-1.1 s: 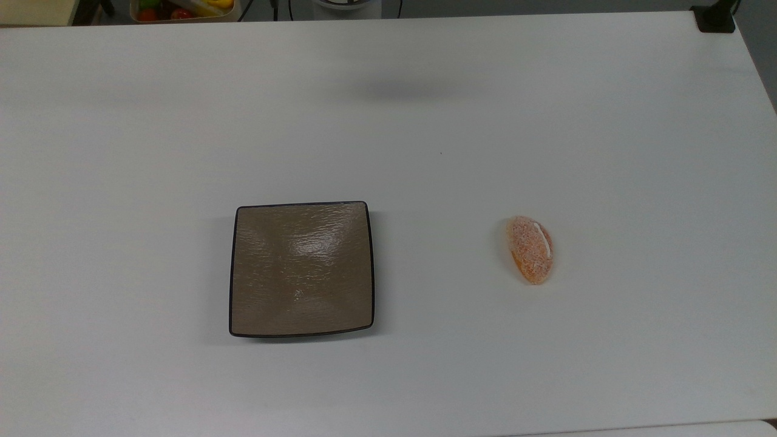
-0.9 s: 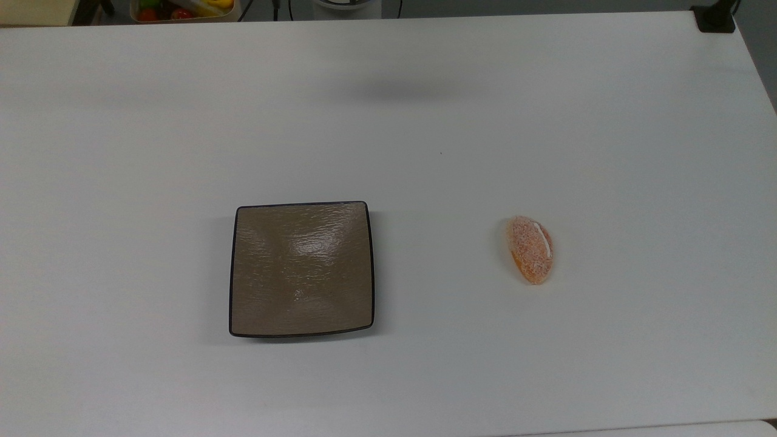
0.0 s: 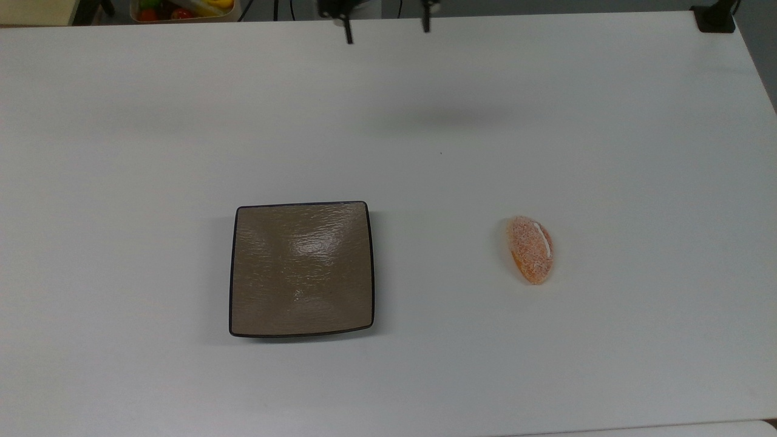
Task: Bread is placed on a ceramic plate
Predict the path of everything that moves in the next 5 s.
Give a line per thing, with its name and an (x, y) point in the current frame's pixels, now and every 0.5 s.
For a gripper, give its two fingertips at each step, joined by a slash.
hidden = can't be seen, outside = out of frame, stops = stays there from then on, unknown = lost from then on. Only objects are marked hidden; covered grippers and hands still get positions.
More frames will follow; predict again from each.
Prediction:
oval bread roll: (531, 250) (531, 250) (531, 250) (531, 250) (531, 250) (534, 249) (537, 249) (531, 230) (496, 155) (415, 87) (342, 134)
gripper: (354, 41)/(424, 31) (463, 133)/(533, 124) (518, 209)/(580, 197) (524, 245)/(576, 235) (518, 250)/(569, 241) (515, 252)/(564, 243) (526, 256)/(548, 252) (532, 248)/(543, 246) (497, 166)/(510, 165) (413, 81)/(428, 78) (309, 116)/(324, 114)

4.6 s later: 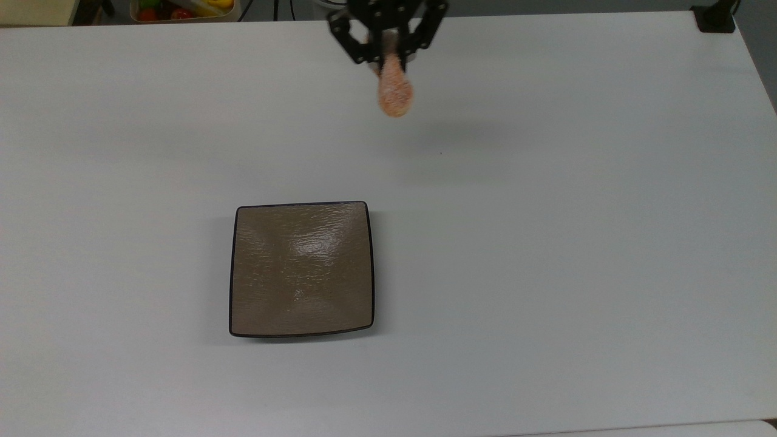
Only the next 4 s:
oval bread roll: (392, 74) (327, 153) (279, 226) (291, 267) (307, 278) (312, 276) stops
gripper: (387, 81)/(401, 78) (297, 139)/(312, 137) (269, 236)/(283, 234) (284, 276)/(299, 275) (299, 282)/(319, 280) (288, 282)/(334, 275) (278, 279)/(338, 272) (254, 143)/(323, 137) outside

